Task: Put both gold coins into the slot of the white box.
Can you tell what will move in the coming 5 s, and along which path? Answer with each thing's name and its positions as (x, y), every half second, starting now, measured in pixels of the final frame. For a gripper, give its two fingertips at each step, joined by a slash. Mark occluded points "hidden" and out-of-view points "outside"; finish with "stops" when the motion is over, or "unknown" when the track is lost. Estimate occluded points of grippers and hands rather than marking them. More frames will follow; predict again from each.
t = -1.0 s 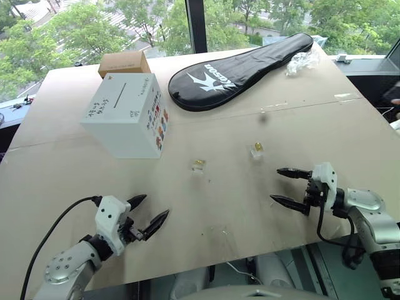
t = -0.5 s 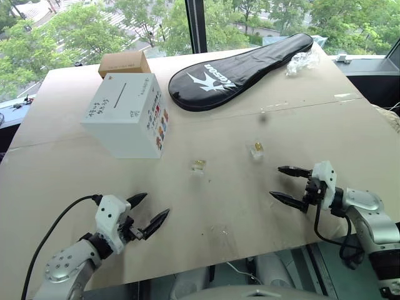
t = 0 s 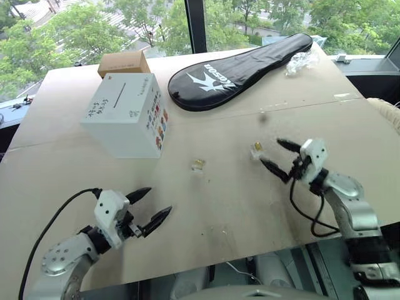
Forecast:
gold coin: (258, 146) (256, 146) (254, 144) (224, 133) (212, 131) (210, 133) (211, 133) (137, 84) (112, 97) hidden hidden
clear plastic coin stand: (257, 152) (255, 152) (251, 148) hidden hidden hidden hidden (251, 148) (251, 148) (247, 148) (243, 148)
left gripper: (152, 187)/(173, 206) (166, 167)/(185, 192) (166, 156)/(188, 176) (191, 132)/(205, 137) (194, 124)/(199, 128) (205, 127)/(208, 129) (204, 126)/(206, 128) (129, 77)/(131, 78) (109, 91)/(112, 92) (110, 94)/(120, 98) (111, 97)/(128, 103)
right gripper: (259, 159)/(276, 139) (249, 149)/(255, 144) (249, 142)/(252, 140) (221, 133)/(224, 130) (210, 129)/(213, 128) (207, 132)/(210, 130) (206, 131)/(209, 129) (230, 112)/(238, 104) (214, 111)/(221, 89) (212, 128)/(218, 107) (210, 146)/(216, 126)

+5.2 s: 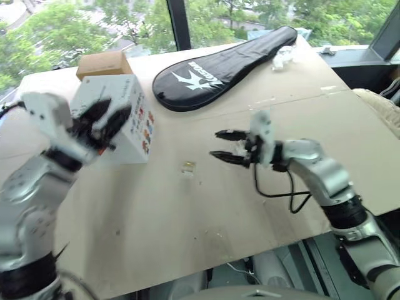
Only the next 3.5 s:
gold coin: (189, 164) (192, 163) (181, 143) (170, 122) (170, 117) (168, 116) (141, 95) (108, 92)
left gripper: (111, 98)/(131, 106) (127, 184)/(141, 196) (137, 161)/(148, 168) (148, 129)/(156, 131) (154, 112)/(158, 115) (163, 116)/(166, 118) (137, 94)/(139, 96) (106, 92)/(108, 93)
right gripper: (209, 152)/(214, 134) (188, 168)/(193, 155) (177, 146)/(180, 138) (168, 122)/(171, 119) (167, 115)/(170, 113) (165, 114)/(169, 112) (173, 115)/(182, 108) (188, 113)/(200, 91)

